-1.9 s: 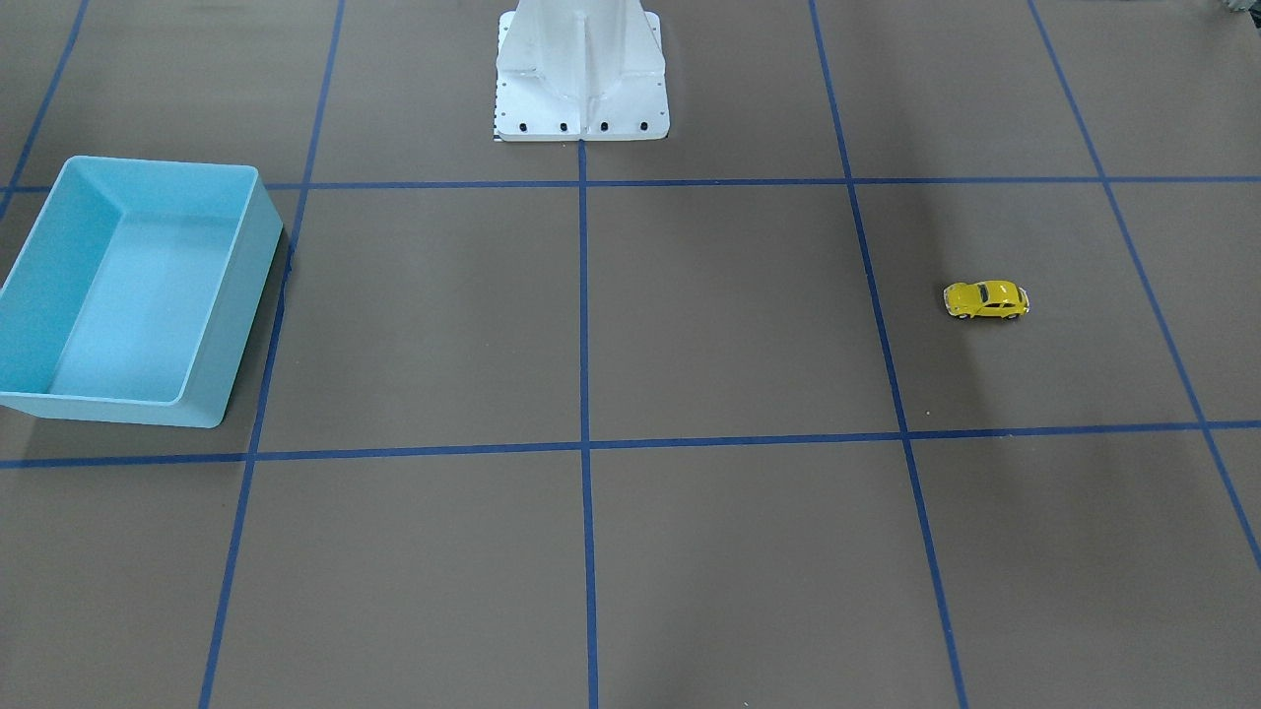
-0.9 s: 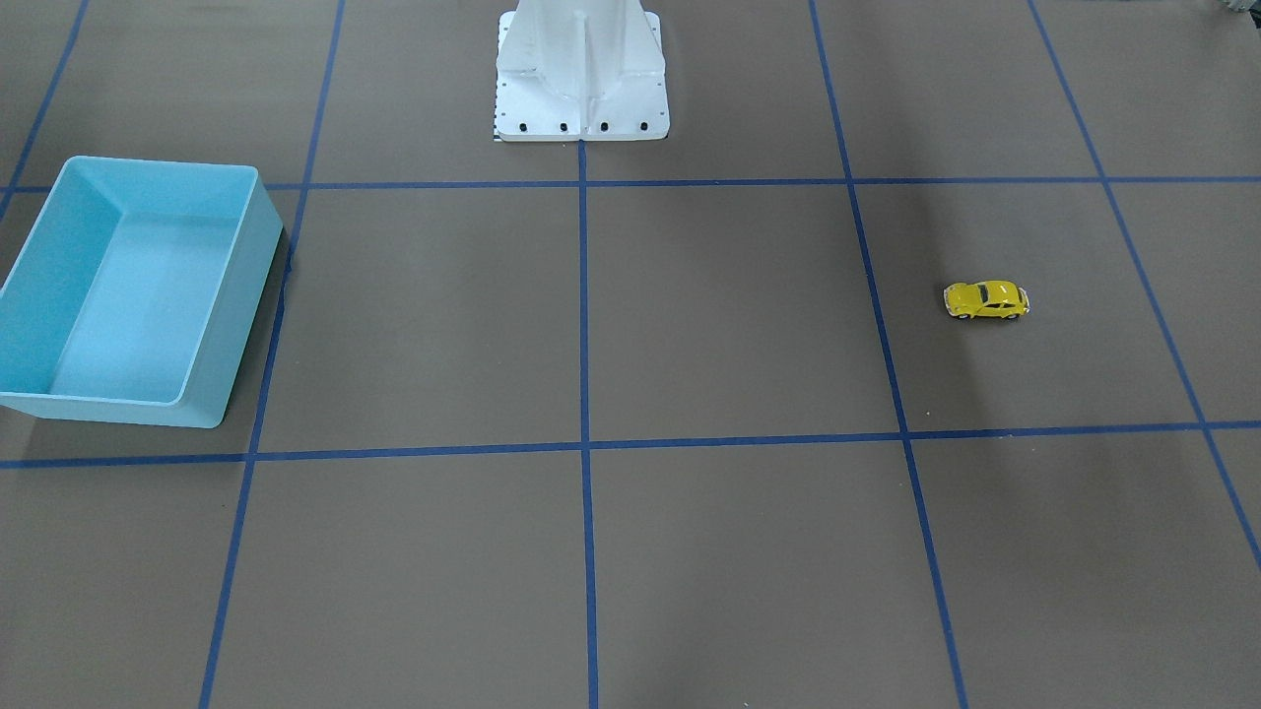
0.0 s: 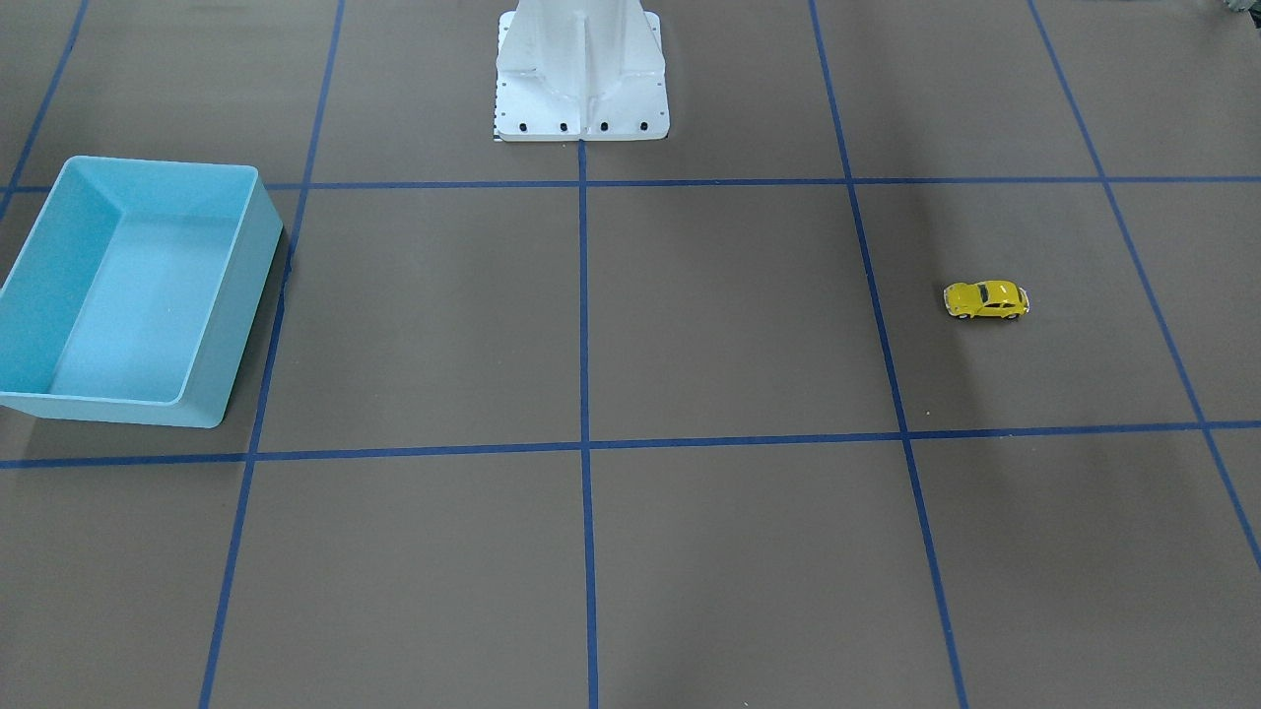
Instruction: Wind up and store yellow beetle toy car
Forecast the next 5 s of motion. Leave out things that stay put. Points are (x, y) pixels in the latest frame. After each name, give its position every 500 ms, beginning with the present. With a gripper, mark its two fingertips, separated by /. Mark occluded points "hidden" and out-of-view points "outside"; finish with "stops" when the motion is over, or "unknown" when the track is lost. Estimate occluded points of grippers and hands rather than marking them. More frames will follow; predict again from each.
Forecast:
robot's left gripper: outside outside outside/(1243, 240) (1157, 265)/(1080, 229) (1062, 276)/(1009, 225) (1020, 314)/(993, 258) (1002, 321)/(984, 265) (999, 323)/(982, 268) (994, 328)/(978, 272) stops

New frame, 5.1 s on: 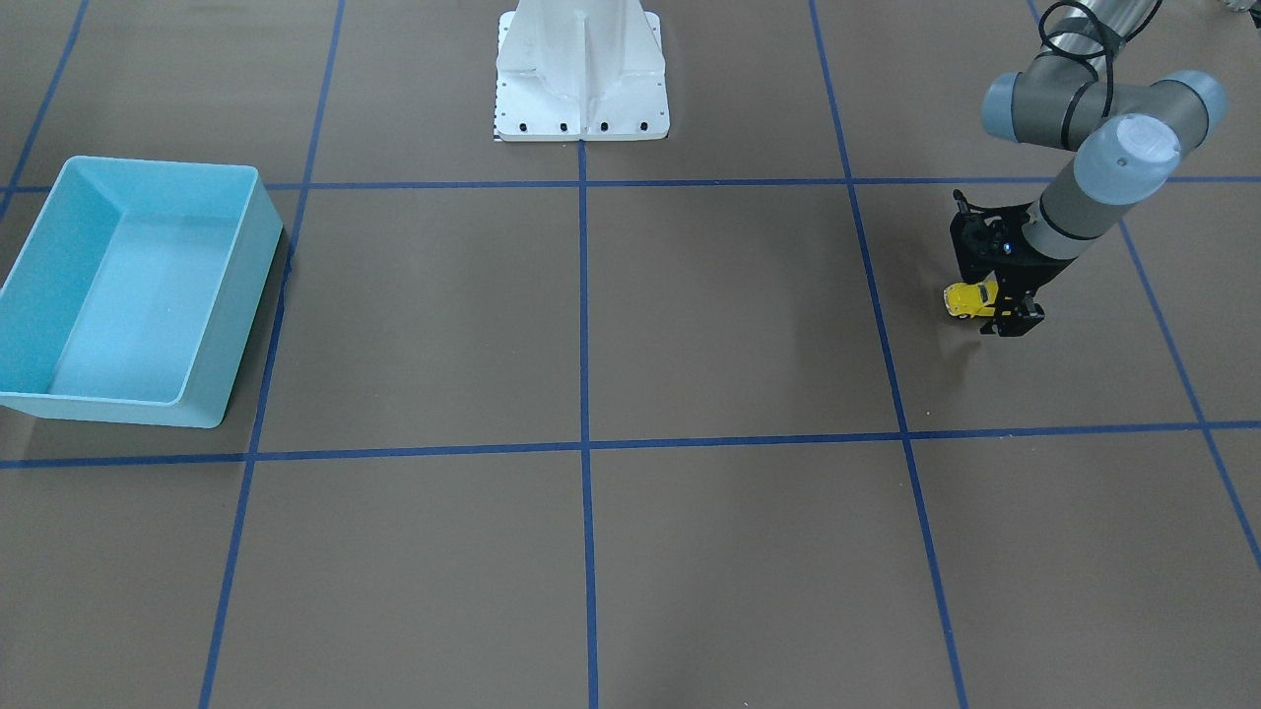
yellow beetle toy car: (985, 299) (979, 293) (972, 286) (965, 280) (960, 278) (961, 277) (963, 276) (974, 277) (993, 280) (1016, 284) (1045, 289)
robot's left gripper: (986, 334)/(973, 282) (971, 318)/(966, 292) (959, 304)/(955, 277) (958, 298)/(954, 272) (950, 297)/(944, 270) (951, 299)/(946, 272) (950, 296)/(946, 269) (965, 294)/(960, 267) (984, 298)/(979, 271) (1007, 302)/(1001, 275) (1032, 308)/(1027, 282)

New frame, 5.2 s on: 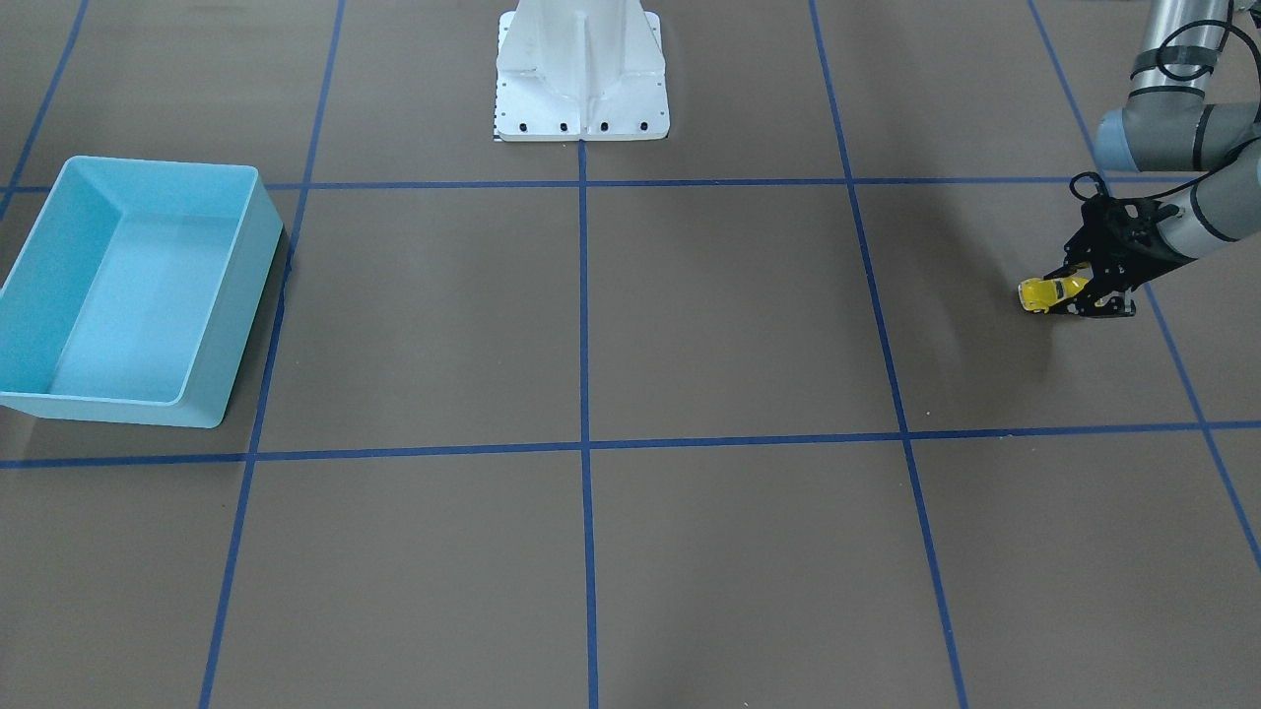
yellow beetle toy car: (1058, 291) (1087, 295) (957, 295) (814, 294) (670, 293) (454, 293) (389, 293) (343, 292) (305, 291) stops
robot's left gripper: (1050, 311)/(1045, 284) (1080, 314)/(1074, 287) (1117, 312)/(1107, 275) (1143, 312)/(1126, 257) (1153, 315)/(1133, 259) (1152, 323)/(1119, 265) (1155, 334)/(1106, 280) (1171, 334)/(1114, 298) (1236, 328)/(1172, 310) outside/(1238, 299) outside
robot's right gripper: outside outside outside outside outside outside outside outside outside outside (156, 342)/(82, 395)

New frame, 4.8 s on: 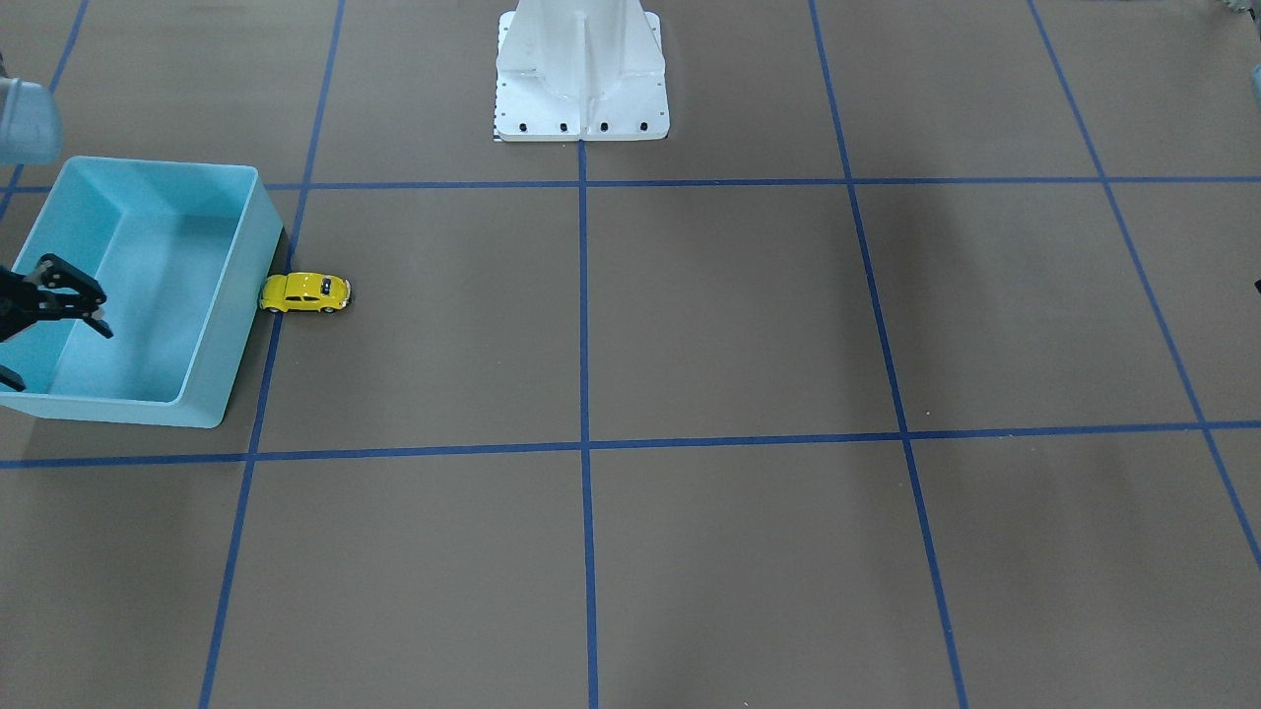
yellow beetle toy car: (305, 291) (305, 291) (305, 291) (305, 291) (305, 291) (305, 291) (305, 291) (306, 288) (307, 283) (300, 277) (248, 256)
robot's right gripper: (105, 345)/(26, 394) (246, 332)/(183, 393) (298, 315)/(259, 382) (325, 292)/(301, 358) (337, 273)/(319, 336) (328, 254)/(313, 314) (324, 254)/(311, 312) (312, 257)/(299, 313) (310, 262)/(299, 314) (314, 275)/(308, 305) (321, 255)/(314, 284)

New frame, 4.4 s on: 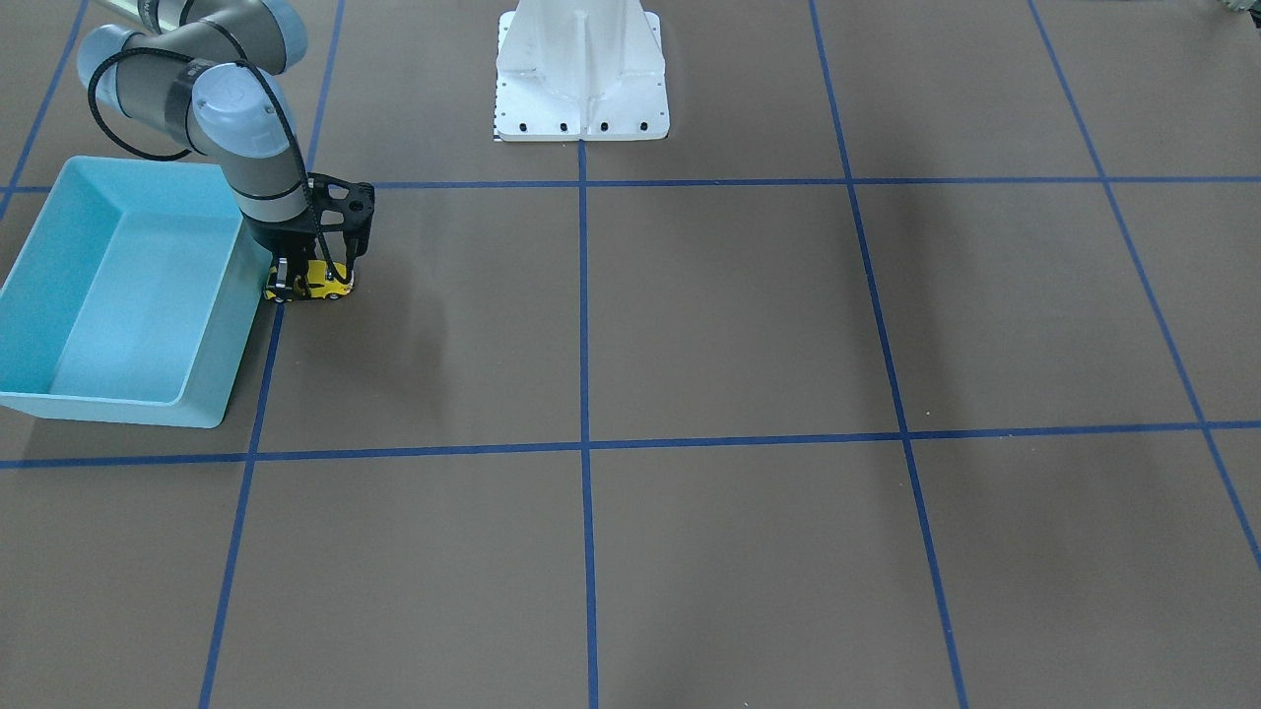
yellow beetle toy car: (307, 280) (255, 259) (203, 239) (158, 243) (128, 300) (110, 333) stops
robot's right gripper: (313, 274)/(307, 308) (321, 262)/(314, 291) (262, 211)/(251, 244) (143, 241)/(131, 272) (113, 289)/(99, 322) (106, 273)/(75, 337) outside outside outside outside outside

